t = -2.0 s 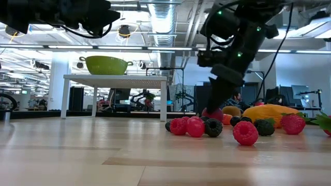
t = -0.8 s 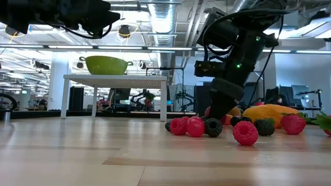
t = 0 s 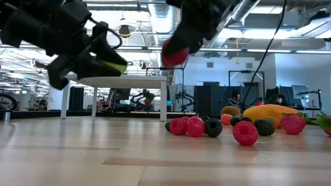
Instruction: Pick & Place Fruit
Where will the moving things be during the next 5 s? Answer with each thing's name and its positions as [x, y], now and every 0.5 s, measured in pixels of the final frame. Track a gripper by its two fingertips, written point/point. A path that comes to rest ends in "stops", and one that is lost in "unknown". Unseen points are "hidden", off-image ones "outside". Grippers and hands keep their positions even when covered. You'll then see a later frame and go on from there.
dark red plum: [175, 53] [162, 35] [149, 17] [141, 3] [139, 0] hidden [139, 2] [131, 25] hidden hidden hidden
robot's left gripper: [128, 63]/[122, 72] [147, 35]/[140, 55] [152, 7]/[149, 31] outside/[154, 13] outside/[155, 7] outside/[154, 5] outside/[153, 12] [135, 24]/[140, 31] [116, 43]/[122, 48] [114, 48]/[122, 53] [117, 42]/[127, 49]
robot's right gripper: [163, 56]/[163, 62] [149, 31]/[150, 40] [138, 16]/[141, 25] outside/[131, 6] outside/[131, 4] outside/[130, 4] outside/[148, 8] [177, 30]/[181, 39] [177, 43]/[182, 50] [177, 43]/[182, 50] [179, 45]/[184, 52]

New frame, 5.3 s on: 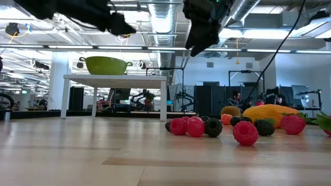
small orange-red fruit: [226, 119] [226, 119] [226, 119] [226, 119] [226, 119] [224, 117] [215, 111] [202, 97] [171, 42] [164, 24] [161, 12]
robot's left gripper: [127, 26]/[136, 30] outside outside outside outside outside outside [128, 4]/outside [136, 23]/[124, 32] [147, 4]/[143, 22] [168, 3]/[168, 24]
robot's right gripper: [186, 50]/[191, 57] [213, 77]/[217, 78] [214, 105]/[221, 106] [217, 118]/[225, 118] [219, 124]/[227, 124] [220, 123]/[224, 124] [221, 123]/[223, 124] [196, 100]/[197, 103] [161, 34]/[161, 39] [157, 20]/[157, 27] [154, 8]/[154, 15]

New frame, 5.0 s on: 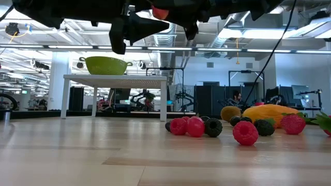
small orange-red fruit: [160, 11] [159, 6] [159, 4] hidden hidden hidden hidden hidden hidden hidden hidden
robot's left gripper: [168, 3]/[168, 24] [168, 3]/[169, 15] [168, 2]/[168, 11] [168, 3]/[168, 12] [158, 8]/[160, 16] [125, 13]/[129, 17] [116, 34]/[119, 37] [115, 41]/[119, 44] [113, 39]/[121, 45] [137, 19]/[142, 19] [134, 6]/outside
robot's right gripper: [154, 8]/[154, 15] [153, 4]/[153, 10] [153, 3]/[153, 10] outside/[152, 14] [171, 15]/[172, 31] [180, 34]/[184, 46] [177, 46]/[182, 56] [178, 49]/[183, 59] [178, 49]/[183, 59] [183, 61]/[187, 69] [189, 104]/[194, 105]

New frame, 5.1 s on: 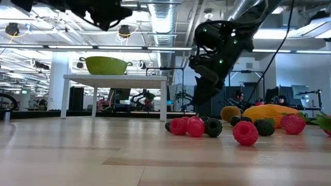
red cherry with stem: [195, 119] [195, 119] [194, 119] [193, 119] [187, 95] [181, 70] [175, 50] [172, 46] [169, 43] [167, 40] [166, 38]
robot's left gripper: [131, 14]/[123, 1] [132, 12]/outside [132, 12]/outside [133, 10]/outside [140, 35]/[137, 24] [159, 49]/[160, 35] [164, 53]/[166, 39] [171, 48]/[173, 33] [173, 44]/[174, 35] [173, 43]/[174, 37] [173, 39]/[173, 33]
robot's right gripper: [192, 106]/[197, 106] [203, 125]/[207, 123] [203, 126]/[204, 126] [204, 127]/[204, 127] [195, 90]/[195, 90] [192, 66]/[192, 66] [183, 57]/[183, 57] [176, 50]/[176, 50] [175, 50]/[175, 50] [175, 50]/[175, 50] [177, 53]/[178, 55]

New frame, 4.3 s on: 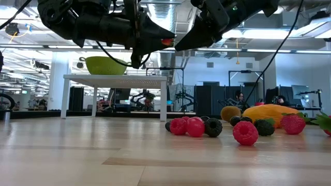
red cherry with stem: [167, 41] [166, 39] [149, 38] [120, 40] [113, 49] hidden hidden hidden hidden hidden hidden
robot's left gripper: [173, 43]/[174, 37] [173, 42]/[174, 36] [161, 22]/[162, 17] [121, 40]/[124, 39] [111, 50]/[115, 50] [113, 50]/[120, 49] [130, 40]/[130, 35] [134, 62]/[128, 57] [138, 71]/[133, 67] [140, 68]/[135, 64] [141, 67]/[135, 63]
robot's right gripper: [175, 50]/[175, 50] [175, 49]/[175, 50] [185, 65]/[188, 69] [187, 69]/[191, 73] [187, 69]/[191, 73] [188, 69]/[191, 74] [199, 64]/[200, 72] [209, 80]/[208, 87] [206, 114]/[208, 114] [204, 130]/[205, 128] [201, 127]/[201, 126]

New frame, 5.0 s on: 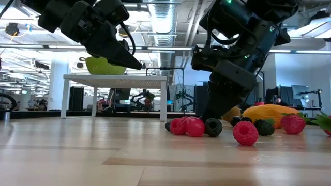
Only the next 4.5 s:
dark blueberry: [203, 121] [192, 95] [181, 69] [171, 52] [166, 44] [164, 40] [164, 39] [163, 38] [146, 34] [126, 41]
robot's left gripper: [141, 67]/[135, 63] [141, 66]/[136, 62] [145, 59]/[140, 56] [153, 48]/[149, 47] [158, 38]/[157, 38] [158, 36]/[158, 36] [158, 36]/[158, 36] [158, 36]/[158, 35] [138, 28]/[138, 28] [119, 37]/[119, 37]
robot's right gripper: [201, 127]/[201, 126] [203, 120]/[203, 119] [185, 70]/[186, 72] [167, 51]/[170, 54] [162, 43]/[165, 47] [161, 42]/[164, 45] [161, 42]/[164, 45] [159, 38]/[164, 48] [160, 41]/[167, 55] [162, 45]/[168, 58]

